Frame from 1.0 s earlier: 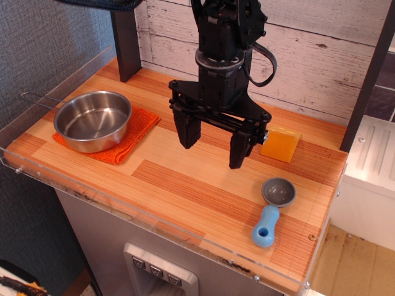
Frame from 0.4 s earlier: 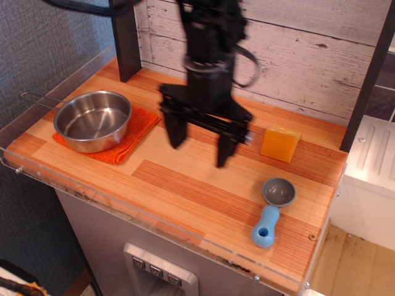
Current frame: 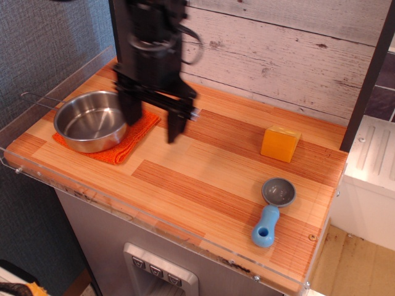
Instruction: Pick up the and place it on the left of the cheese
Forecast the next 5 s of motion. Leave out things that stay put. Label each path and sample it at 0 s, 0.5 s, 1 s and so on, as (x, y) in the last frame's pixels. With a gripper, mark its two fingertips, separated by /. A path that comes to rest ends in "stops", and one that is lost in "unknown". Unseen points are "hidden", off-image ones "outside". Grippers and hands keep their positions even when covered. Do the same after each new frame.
silver pan with wire handle: (92, 121) (92, 121) (92, 121) (91, 121) (88, 122) (90, 117) (118, 97) (204, 99) (218, 110) (205, 111) (210, 106)
black robot gripper: (131, 124)/(172, 142) (114, 120)/(152, 137) (105, 129)/(141, 145) (108, 133)/(133, 145) (114, 135)/(120, 141) (114, 131)/(121, 137) (147, 113)/(153, 118) (233, 120)/(240, 125) (245, 130)/(252, 135) (230, 129)/(237, 134) (233, 124)/(241, 128)

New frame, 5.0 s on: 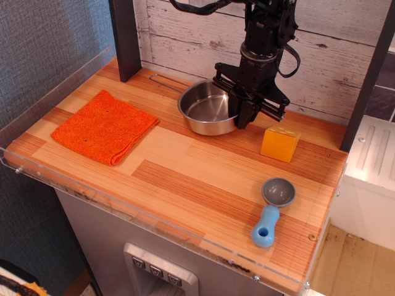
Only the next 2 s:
silver pan with wire handle: (210, 106) (204, 109) (197, 110) stops
black robot gripper: (233, 124)/(241, 128) (221, 126)/(235, 132) (195, 115)/(223, 123) (167, 116)/(206, 133) (163, 129)/(205, 149)

